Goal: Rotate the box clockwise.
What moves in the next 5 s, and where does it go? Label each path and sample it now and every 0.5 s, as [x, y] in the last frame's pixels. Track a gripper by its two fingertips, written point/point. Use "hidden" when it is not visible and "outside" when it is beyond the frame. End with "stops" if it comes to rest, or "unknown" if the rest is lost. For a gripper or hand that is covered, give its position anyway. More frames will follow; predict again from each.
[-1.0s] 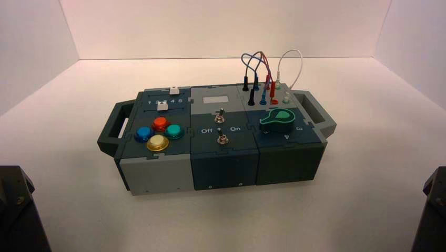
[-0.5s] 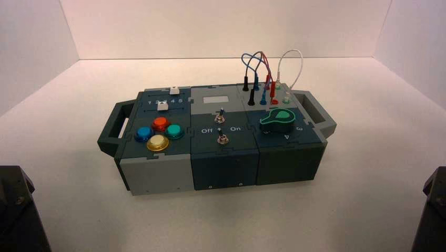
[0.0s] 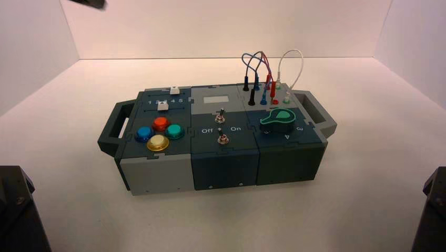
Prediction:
control box with handles: [218, 136] [218, 136] [218, 136] [218, 136] [218, 136] [219, 138] [222, 140] [223, 136] [225, 134] [230, 131] [234, 129]
robot's left gripper: [90, 6]/[91, 6] [123, 69]/[124, 69] [140, 137]/[140, 138] [150, 179]/[151, 179] [165, 199]/[166, 200] [178, 201]/[179, 201] [176, 188]/[176, 188] [160, 163]/[160, 163] [152, 141]/[152, 141] [155, 125]/[156, 125] [158, 128]/[158, 129]
robot's right gripper: outside [296, 18]/[297, 18] [273, 39]/[273, 39] [259, 62]/[260, 62] [257, 86]/[258, 86] [259, 89]/[260, 89] [266, 90]/[267, 90] [272, 93]/[273, 93] [280, 100]/[280, 100] [287, 106]/[288, 106] [292, 111]/[293, 111]

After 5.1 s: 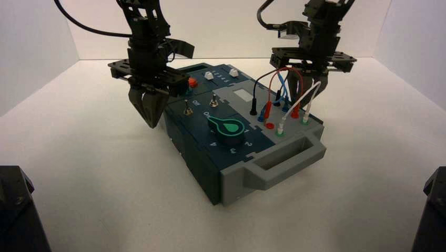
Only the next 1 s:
control box with handles: [235, 129] [224, 128] [215, 128]
robot's left gripper: [158, 126]/[159, 126] [168, 99]/[168, 99] [165, 93]/[166, 93]
robot's right gripper: [293, 112]/[293, 112] [287, 127]/[287, 127] [284, 121]/[285, 121]

